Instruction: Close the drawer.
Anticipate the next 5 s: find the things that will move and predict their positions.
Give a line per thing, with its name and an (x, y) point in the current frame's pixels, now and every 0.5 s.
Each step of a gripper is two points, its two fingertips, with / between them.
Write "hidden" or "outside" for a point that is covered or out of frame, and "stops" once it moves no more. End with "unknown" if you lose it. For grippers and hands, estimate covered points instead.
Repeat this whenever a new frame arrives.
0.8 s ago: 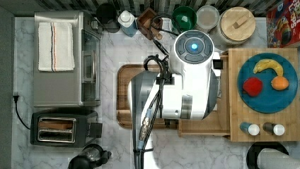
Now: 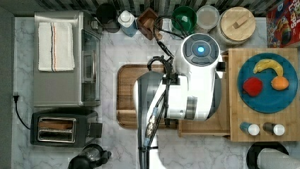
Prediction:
wooden drawer with black handle: (202, 95) (202, 95) (202, 95) (202, 95) (202, 95) (202, 95) (203, 95) (207, 95) (212, 95) (217, 95) (222, 95)
bag of chips: hidden hidden (202, 83) (202, 83) (202, 83) (202, 83) (203, 83) (210, 83) hidden hidden hidden
pale rectangular bar: hidden hidden (204, 107) (204, 107) (204, 107) (204, 107) (205, 107) (212, 106) hidden hidden hidden
gripper: (185, 82)/(177, 75) (183, 86)/(165, 71) (168, 89)/(146, 83) (152, 87)/(140, 87) (150, 87)/(146, 87) (156, 94)/(152, 94) (166, 101)/(162, 101) (174, 99)/(171, 100) (187, 98)/(183, 98) (203, 97)/(199, 97) (212, 94)/(208, 95)

